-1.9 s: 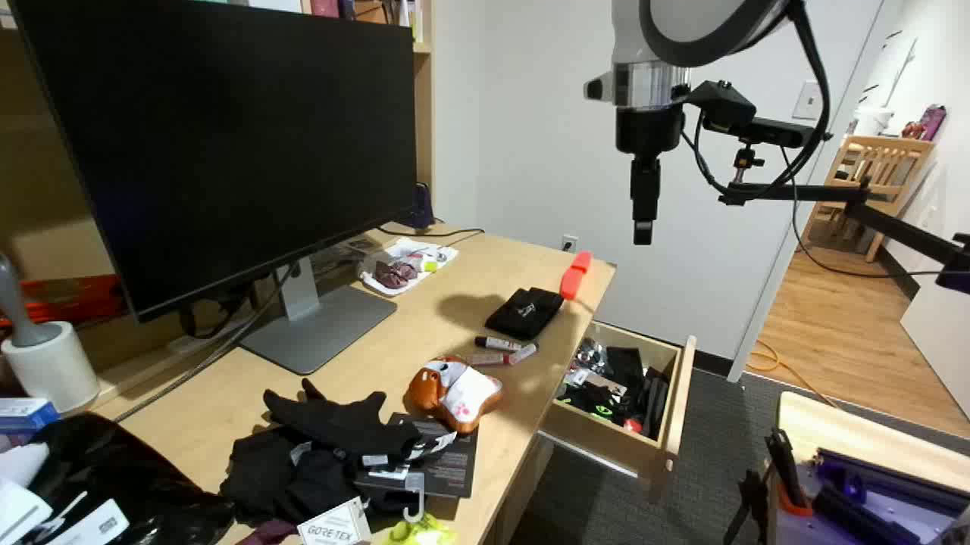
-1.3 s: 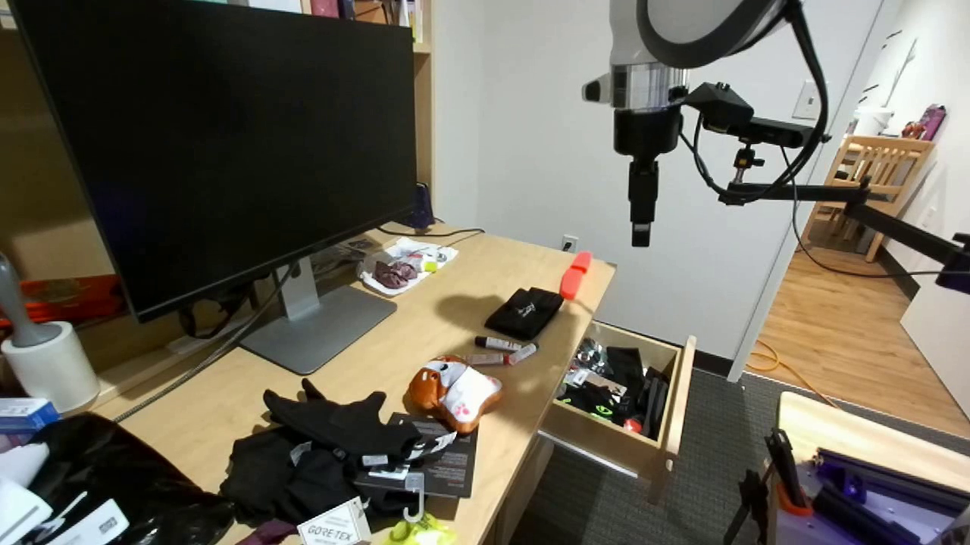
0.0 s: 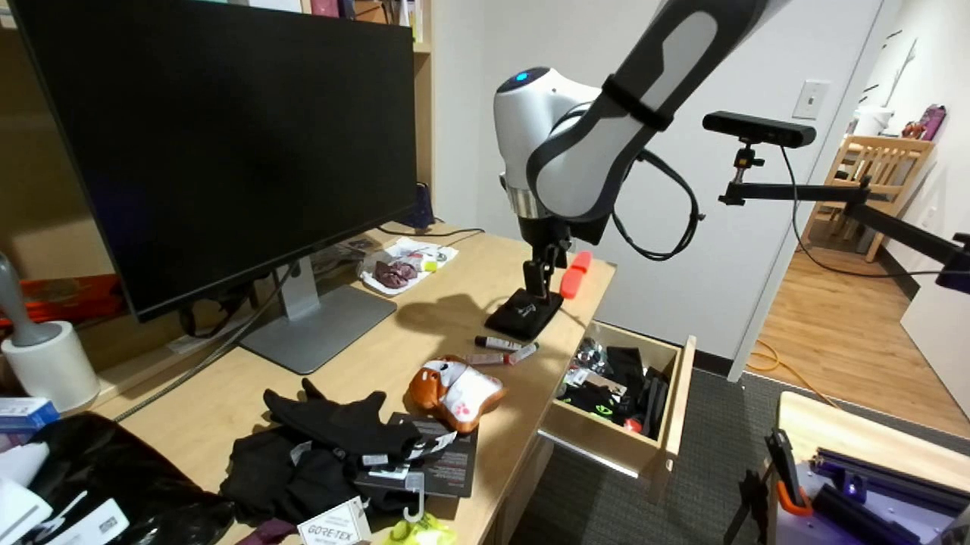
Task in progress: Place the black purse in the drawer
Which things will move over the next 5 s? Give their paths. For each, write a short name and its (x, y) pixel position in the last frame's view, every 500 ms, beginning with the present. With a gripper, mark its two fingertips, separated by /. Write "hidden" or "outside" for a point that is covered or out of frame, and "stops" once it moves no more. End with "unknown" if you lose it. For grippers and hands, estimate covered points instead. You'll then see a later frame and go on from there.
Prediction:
gripper: (562, 267)/(547, 301) (547, 280)/(535, 317) (533, 292)/(522, 330) (524, 295)/(513, 334) (521, 303)/(514, 333) (520, 315)/(518, 325) (519, 321)/(518, 325) (506, 310)/(505, 314) (514, 268)/(508, 284) (536, 257)/(522, 292) (554, 266)/(537, 306)

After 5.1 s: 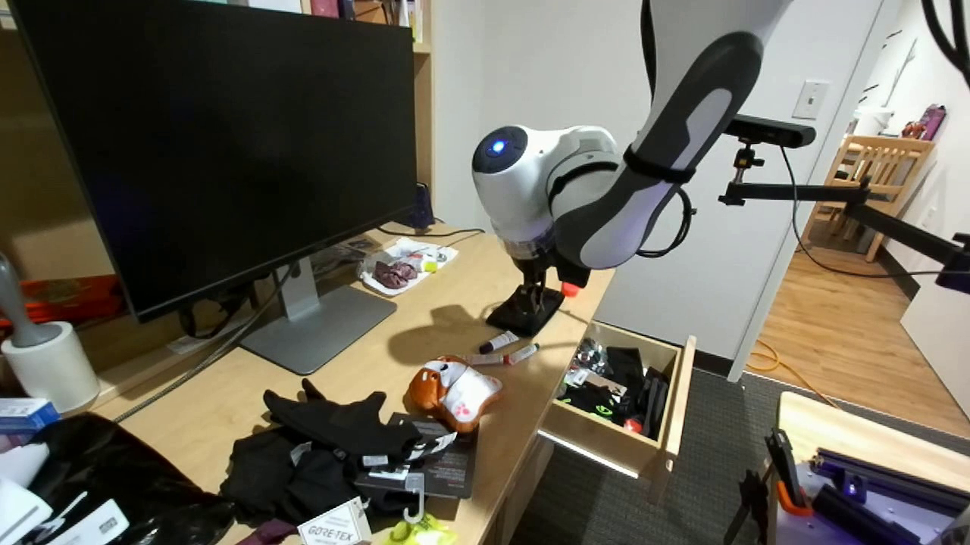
gripper: (554, 266)/(539, 306) (546, 271)/(548, 313) (542, 286)/(561, 324) (536, 301)/(559, 336) (537, 321)/(553, 355) (524, 300)/(533, 331) (526, 283)/(522, 314) (538, 290)/(520, 317) (543, 303)/(519, 327) (543, 308)/(520, 332) (539, 317)/(524, 332)

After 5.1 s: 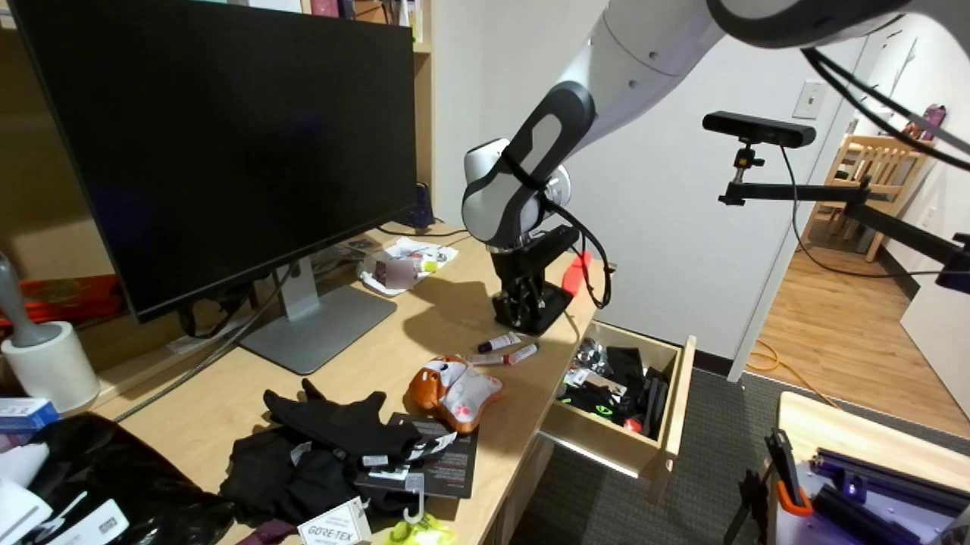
gripper: (538, 320)/(526, 332) (533, 325)/(532, 327) (527, 321)/(525, 323) (540, 301)/(532, 310) (541, 288)/(520, 305) (537, 283)/(509, 302) (531, 288)/(491, 299) (518, 282)/(476, 288) (521, 296)/(479, 294) (554, 282)/(514, 279) (593, 298)/(553, 306)

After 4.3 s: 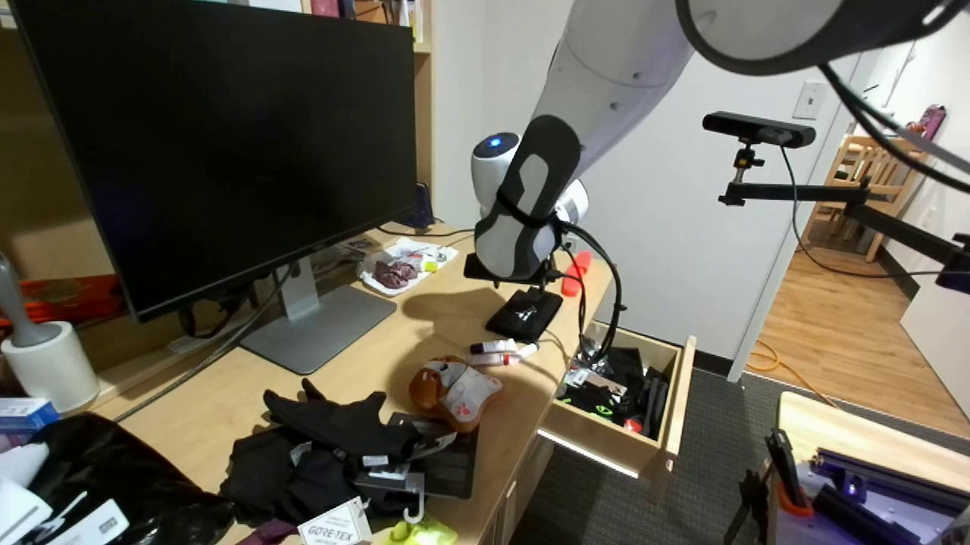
black purse: (524, 313) (524, 313) (524, 313) (524, 313) (523, 314) (520, 316) (521, 315) (548, 314) (591, 312) (635, 310) (626, 343)
gripper: (542, 289)/(501, 285) (585, 289)/(544, 295) (592, 301)/(553, 310) (561, 313)/(519, 315) (555, 318)/(514, 313) (544, 330)/(503, 325) (538, 333)/(514, 331) (538, 324)/(535, 324) (595, 308)/(591, 308) (649, 311)/(645, 312) (658, 351)/(654, 351)

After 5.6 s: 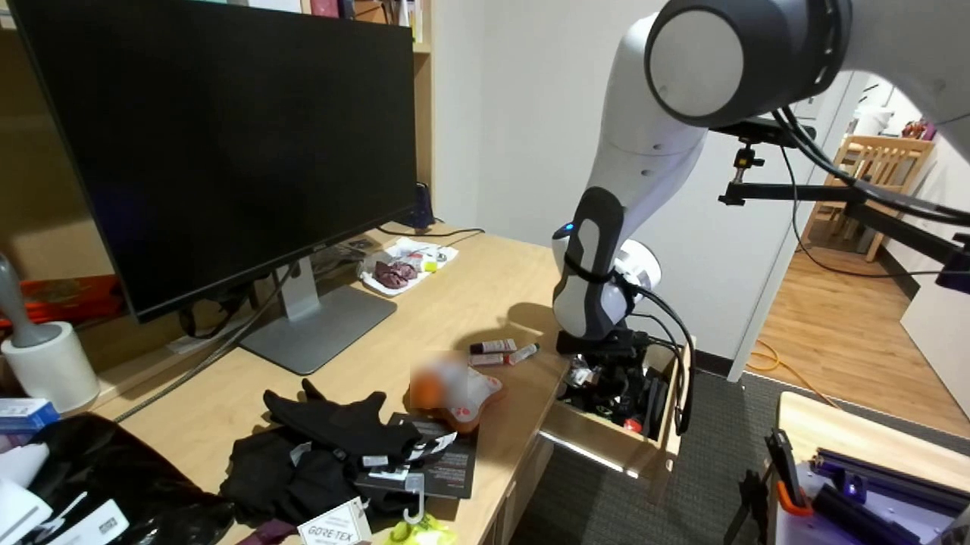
gripper: (628, 377)/(624, 377) (640, 374)/(616, 372) (659, 357)/(617, 355) (660, 333)/(615, 331) (636, 309)/(588, 306) (585, 274)/(536, 278) (542, 273)/(497, 289) (527, 276)/(488, 302) (531, 290)/(493, 319) (532, 295)/(499, 330) (527, 318)/(487, 346)

